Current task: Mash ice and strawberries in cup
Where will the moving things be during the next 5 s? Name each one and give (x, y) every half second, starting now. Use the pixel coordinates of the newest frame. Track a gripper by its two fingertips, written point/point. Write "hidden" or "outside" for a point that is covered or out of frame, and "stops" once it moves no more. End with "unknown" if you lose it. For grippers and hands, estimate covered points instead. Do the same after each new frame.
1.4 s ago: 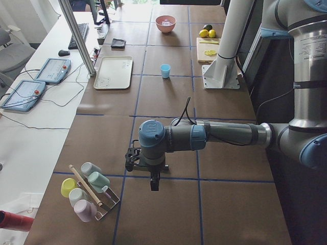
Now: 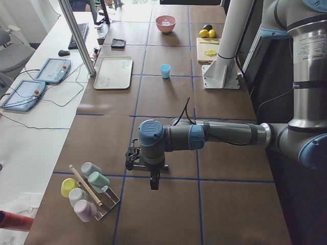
robot's right gripper: (161, 4)/outside (161, 12)/(160, 8) (163, 20)/(163, 16) (167, 24)/(166, 20) (169, 26)/(168, 22) (169, 26)/(168, 23) (168, 25)/(168, 24) (165, 18)/(165, 17) (159, 25)/(159, 24) (161, 45)/(161, 43) (164, 63)/(164, 61)

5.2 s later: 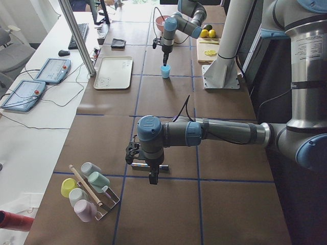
robot's right gripper: (164, 66)/(164, 64) (164, 69)/(165, 65) (162, 67)/(164, 60) (156, 50)/(158, 44) (157, 28)/(157, 22) (160, 17)/(159, 12) (161, 20)/(159, 15) (162, 24)/(161, 19) (163, 26)/(162, 22) stops

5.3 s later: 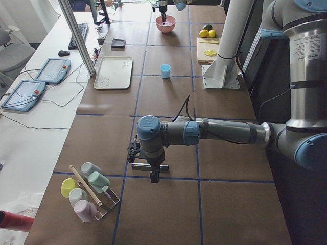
robot's left gripper: (158, 181)/(160, 162) (158, 180)/(160, 162) (157, 179)/(160, 161) (157, 178)/(160, 160) (158, 173)/(160, 154) (158, 172)/(161, 154) (158, 173)/(161, 155) (158, 173)/(161, 155) stops
robot's right gripper: (163, 25)/(163, 24) (159, 19)/(159, 18) (152, 23)/(152, 22) (154, 39)/(155, 37) (157, 57)/(158, 56) (161, 65)/(162, 63) (162, 68)/(164, 62) (159, 62)/(161, 55) (157, 39)/(157, 33) (160, 19)/(158, 13) (165, 12)/(163, 7)

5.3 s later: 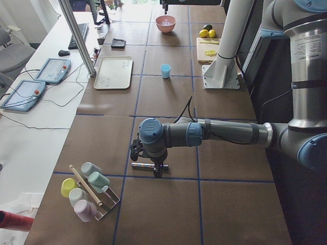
robot's right gripper: (165, 15)/(163, 10) (166, 21)/(164, 15) (167, 24)/(165, 18) (167, 24)/(165, 20) (167, 24)/(166, 22) (165, 22)/(164, 21) (159, 22)/(158, 21) (155, 33)/(155, 32) (158, 49)/(158, 48) (161, 62)/(162, 61) (161, 67)/(163, 64)

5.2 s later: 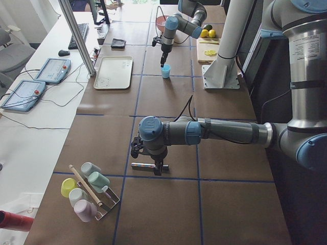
robot's left gripper: (161, 172)/(163, 154) (160, 171)/(163, 153) (158, 167)/(161, 149) (154, 163)/(158, 146) (144, 158)/(150, 141) (139, 155)/(146, 139) (146, 148)/(151, 133) (151, 150)/(155, 136) (152, 153)/(156, 139) (154, 152)/(157, 139) (155, 151)/(159, 138)
robot's right gripper: (161, 68)/(163, 63) (159, 66)/(162, 60) (150, 50)/(151, 44) (149, 31)/(148, 25) (158, 12)/(156, 7) (170, 1)/outside stops

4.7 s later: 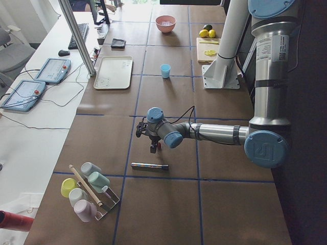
red strawberry: (158, 145) (158, 145) (158, 142) (158, 133) (158, 102) (162, 77) (166, 65) hidden hidden hidden hidden
robot's left gripper: (155, 152)/(158, 139) (156, 151)/(159, 138) (158, 148)/(160, 140) (159, 137)/(160, 132) (155, 105)/(155, 101) (162, 75)/(162, 72) (167, 64)/(166, 61) (167, 64)/(167, 56) (167, 67)/(166, 58) (163, 82)/(165, 74) (152, 105)/(157, 96)

